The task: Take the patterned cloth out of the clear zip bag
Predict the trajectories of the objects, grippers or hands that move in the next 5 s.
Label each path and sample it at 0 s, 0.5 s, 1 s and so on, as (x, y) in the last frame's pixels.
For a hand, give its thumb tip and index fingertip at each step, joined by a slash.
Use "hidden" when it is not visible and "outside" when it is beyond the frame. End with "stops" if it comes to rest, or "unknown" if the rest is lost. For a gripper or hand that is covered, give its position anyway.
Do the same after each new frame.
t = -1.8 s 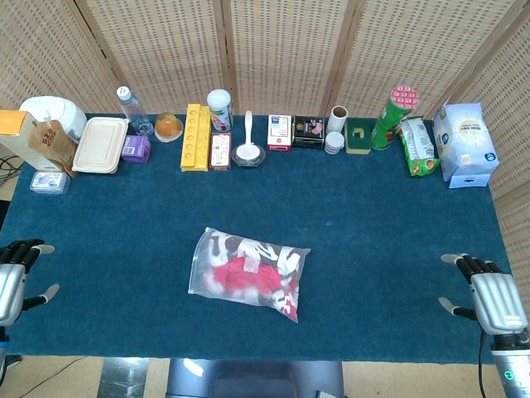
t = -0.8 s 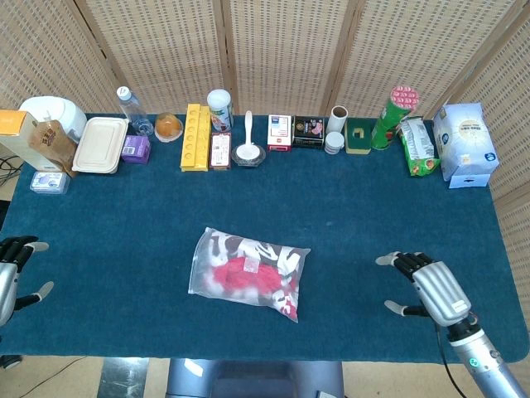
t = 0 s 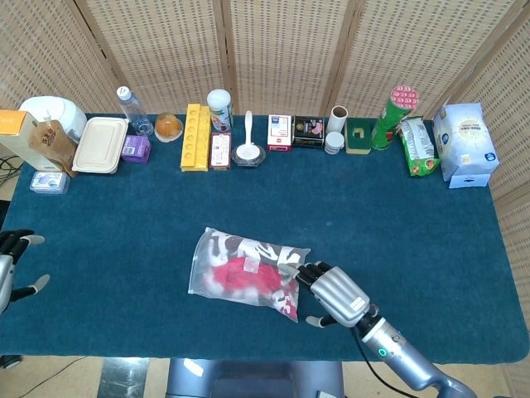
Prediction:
clear zip bag: (248, 271) (248, 271) (247, 268) (251, 261) (252, 260) (254, 261) (256, 263) (258, 265) (257, 271) stops
red, white and grey patterned cloth: (251, 272) (251, 272) (250, 269) (253, 261) (254, 260) (256, 261) (259, 263) (261, 266) (260, 272) stops
left robot hand: (48, 276)/(44, 240) (46, 270)/(41, 235) (44, 272)/(39, 235) (45, 271)/(41, 235) (39, 274)/(33, 237) (38, 276)/(32, 240) (43, 277)/(40, 241) (77, 275)/(84, 239) (135, 272)/(157, 244) (169, 275)/(193, 253) (192, 276)/(212, 257)
right robot hand: (307, 319)/(279, 266) (272, 320)/(241, 269) (269, 296)/(242, 247) (276, 272)/(249, 228) (266, 266)/(239, 231) (262, 265)/(239, 236) (264, 265)/(244, 240) (278, 270)/(255, 240) (282, 276)/(259, 243) (281, 280)/(258, 244) (282, 281)/(259, 244)

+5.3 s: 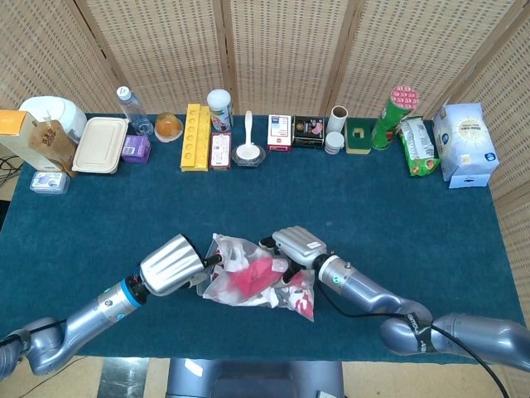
clear zip bag: (258, 274) (256, 273) (255, 273) (256, 273) (257, 274) (260, 270) (261, 266) (260, 267) (265, 265) (269, 261) (271, 258)
red, white and grey patterned cloth: (259, 275) (258, 274) (258, 274) (258, 274) (259, 274) (263, 271) (263, 267) (262, 268) (267, 266) (271, 262) (272, 259)
left robot hand: (205, 276)/(221, 259) (205, 271)/(221, 252) (204, 269)/(222, 247) (208, 270)/(226, 248) (213, 272)/(232, 251) (219, 272)/(237, 252) (217, 268)/(234, 248) (212, 266)/(229, 244) (220, 267)/(233, 246) (224, 264)/(236, 242) (224, 260)/(237, 239)
right robot hand: (283, 281)/(261, 245) (282, 282)/(262, 243) (282, 281)/(262, 241) (283, 281)/(263, 240) (284, 280)/(263, 240) (287, 274)/(266, 234) (289, 271)/(271, 233) (287, 274)/(275, 238) (289, 272)/(278, 235) (292, 266)/(284, 213) (315, 255)/(307, 198)

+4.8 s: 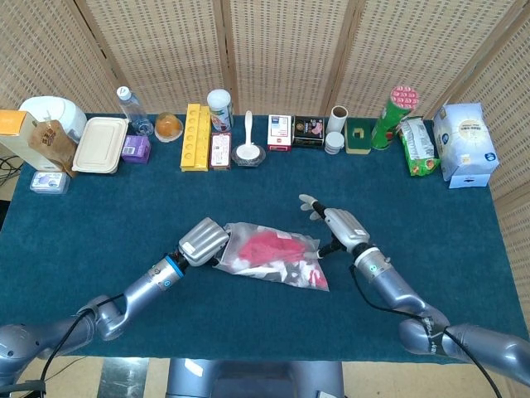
left robot hand: (224, 260)/(237, 238) (225, 259)/(238, 240) (225, 263)/(238, 245) (226, 265)/(239, 247) (228, 266)/(241, 247) (228, 263)/(241, 244) (233, 258)/(247, 240) stops
right robot hand: (305, 255)/(300, 197) (330, 255)/(317, 200) (351, 278)/(331, 242) (356, 288)/(334, 265) (348, 290)/(329, 273) (330, 293)/(323, 286) (322, 302)/(317, 296) (313, 301)/(308, 295) (305, 301)/(301, 295) stops

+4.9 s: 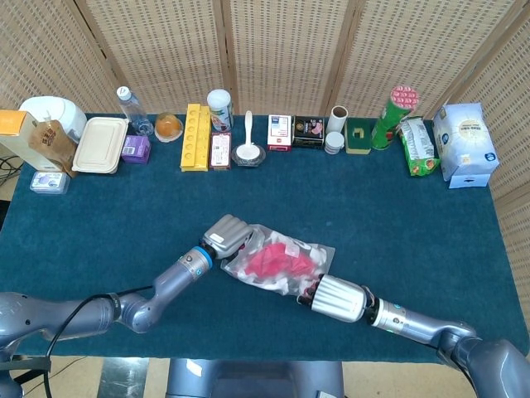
clear zip bag: (278, 263) (277, 262) (277, 262) (276, 262) (276, 263) (275, 261) (278, 259) (289, 258) (306, 254) (319, 253) (320, 253)
red, white and grey patterned cloth: (277, 263) (276, 262) (272, 261) (268, 260) (267, 261) (265, 259) (262, 256) (251, 250) (227, 239) (210, 233) (206, 234)
left robot hand: (234, 259)/(248, 240) (231, 256)/(244, 238) (226, 254)/(238, 232) (222, 254)/(235, 230) (222, 257)/(236, 231) (221, 254)/(235, 229) (216, 248)/(232, 222) (204, 242)/(220, 213) (181, 231)/(196, 201) (165, 224)/(180, 195) (163, 223)/(177, 174)
right robot hand: (301, 303)/(299, 297) (309, 304)/(305, 299) (316, 305)/(313, 300) (317, 306)/(314, 301) (313, 306)/(309, 301) (309, 305)/(305, 300) (318, 301)/(315, 296) (334, 295)/(331, 290) (354, 288)/(350, 282) (369, 280)/(365, 274) (380, 280)/(369, 256)

